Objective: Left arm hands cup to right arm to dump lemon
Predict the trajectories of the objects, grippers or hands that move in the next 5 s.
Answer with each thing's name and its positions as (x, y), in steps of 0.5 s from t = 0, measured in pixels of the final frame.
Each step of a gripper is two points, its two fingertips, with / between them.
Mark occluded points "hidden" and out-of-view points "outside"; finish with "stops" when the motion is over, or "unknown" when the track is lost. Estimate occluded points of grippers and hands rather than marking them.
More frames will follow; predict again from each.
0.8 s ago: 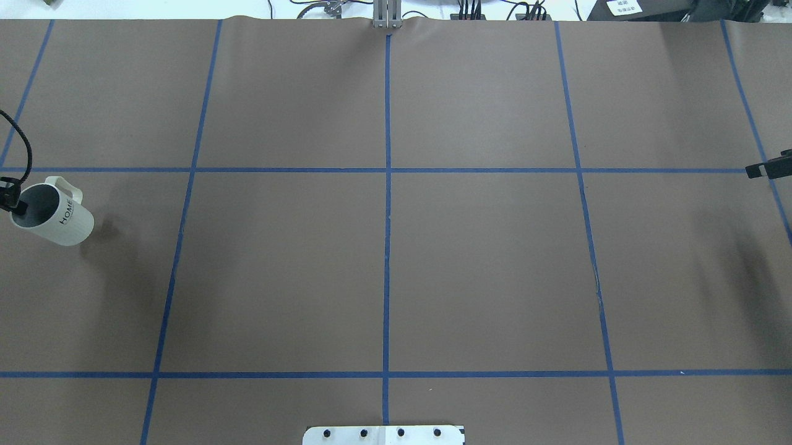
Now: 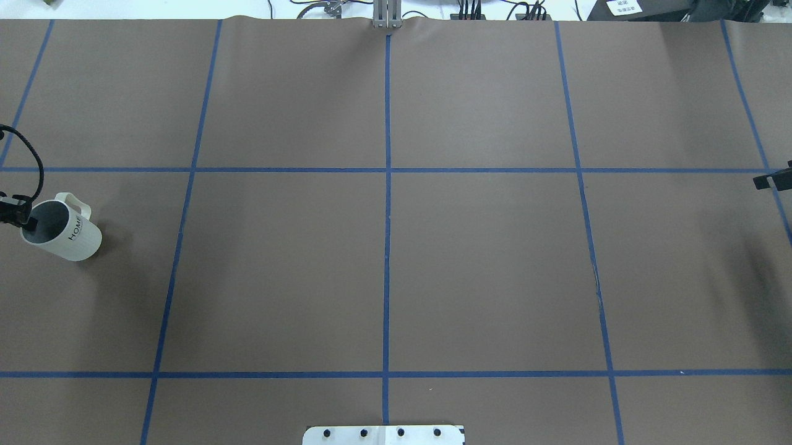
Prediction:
robot's left gripper: (32, 225)/(34, 225) (36, 229)/(38, 229) (32, 223)/(50, 224) outside/(11, 195) outside outside outside outside outside outside outside
robot's right gripper: (755, 181)/(787, 165) (753, 182)/(785, 166) (755, 180)/(788, 165) (784, 175)/outside outside outside outside outside outside outside outside

